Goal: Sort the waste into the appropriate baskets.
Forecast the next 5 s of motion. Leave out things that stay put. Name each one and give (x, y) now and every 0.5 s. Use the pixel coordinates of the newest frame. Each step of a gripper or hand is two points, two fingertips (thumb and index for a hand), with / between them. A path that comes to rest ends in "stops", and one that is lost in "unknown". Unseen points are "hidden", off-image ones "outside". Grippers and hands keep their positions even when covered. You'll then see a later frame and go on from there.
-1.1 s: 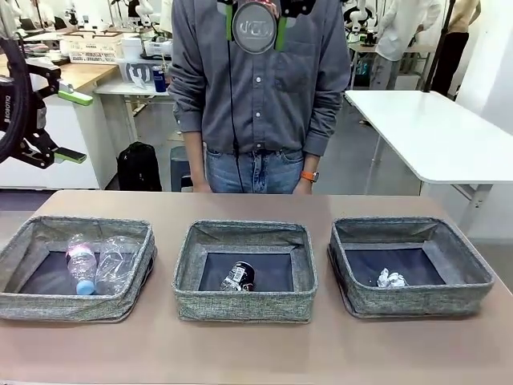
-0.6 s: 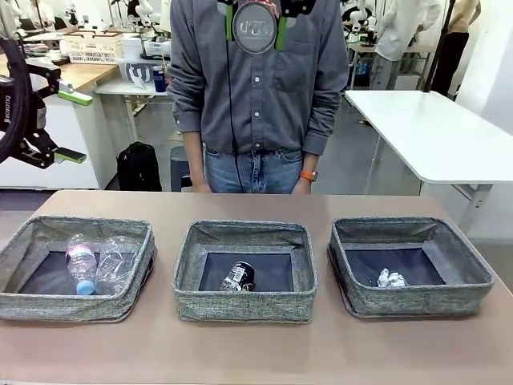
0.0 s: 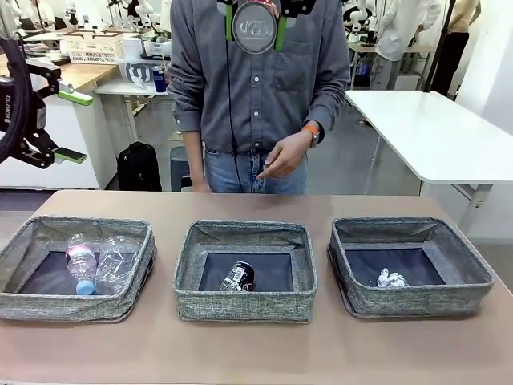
crushed red can: (255, 24) (255, 24) (253, 35) (242, 88) (249, 215) (253, 256) (250, 253) (249, 257) (255, 260) stops
hand on the left: (211, 202)/(204, 216) (211, 202)/(204, 216) (211, 202)/(203, 216) (209, 202)/(202, 216) (209, 202)/(202, 216) (210, 202)/(202, 216) (210, 202)/(203, 216) (209, 202)/(202, 216) (205, 202)/(198, 216) (199, 203)/(193, 217) (194, 204)/(187, 217)
hand on the right: (265, 164)/(257, 178) (256, 166)/(259, 186) (248, 168)/(261, 193) (248, 170)/(261, 197) (250, 171)/(262, 197) outside outside outside outside outside (280, 202)/(285, 216)
robot's right gripper: (273, 47)/(233, 38) (273, 47)/(233, 38) (273, 47)/(233, 38) (259, 107)/(222, 102) (264, 244)/(234, 243) (261, 263)/(234, 261) (262, 262)/(232, 259) (272, 258)/(228, 253) (275, 253)/(231, 247) (309, 203)/(270, 161) (382, 161)/(371, 97)

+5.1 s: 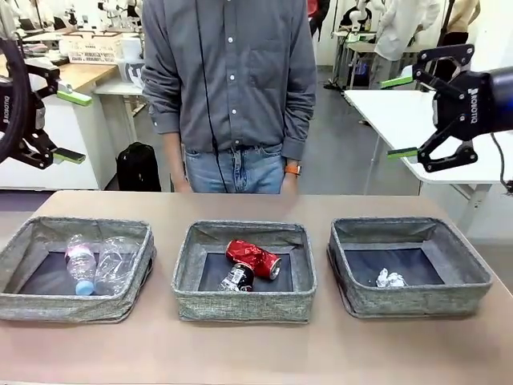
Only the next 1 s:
hand on the left: (192, 204)/(186, 217) (201, 204)/(195, 217) (211, 203)/(204, 217)
hand on the right: (280, 202)/(285, 216) (283, 203)/(288, 217) (293, 205)/(297, 219)
robot's right gripper: (386, 154)/(379, 91) (378, 170)/(364, 107) (382, 168)/(369, 105)

